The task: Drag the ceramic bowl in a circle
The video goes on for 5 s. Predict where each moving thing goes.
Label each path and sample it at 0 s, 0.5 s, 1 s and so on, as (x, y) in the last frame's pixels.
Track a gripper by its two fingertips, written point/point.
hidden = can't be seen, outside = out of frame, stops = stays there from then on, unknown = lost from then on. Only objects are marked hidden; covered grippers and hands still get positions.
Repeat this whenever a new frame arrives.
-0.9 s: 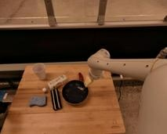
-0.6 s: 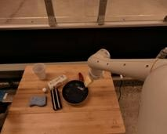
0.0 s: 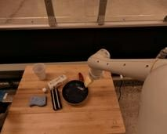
black ceramic bowl: (75, 93) (75, 93) (75, 93) (75, 93) (75, 93) (78, 96) (81, 101) (81, 98) (80, 94) (78, 99) (88, 101)
robot's right gripper: (86, 86)/(100, 78) (86, 86)/(100, 78) (86, 86)/(100, 78) (81, 91)/(94, 81) (74, 98)/(85, 88) (78, 96)/(84, 91) (88, 95)/(89, 95) (98, 91)/(99, 90) (92, 85)/(93, 84) (86, 91)/(87, 90) (97, 95)/(98, 94)

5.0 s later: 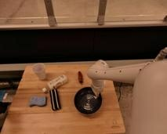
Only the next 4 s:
black ceramic bowl: (88, 101) (90, 91) (79, 94) (72, 105) (75, 108) (78, 101) (79, 92) (76, 94) (71, 102)
robot's right gripper: (97, 95)/(98, 94) (98, 85)/(99, 85) (88, 85)/(89, 84) (79, 96)/(80, 95) (83, 101)/(84, 100) (92, 91)/(93, 90) (91, 83)/(91, 82) (80, 85)/(81, 85) (74, 93)/(75, 92)

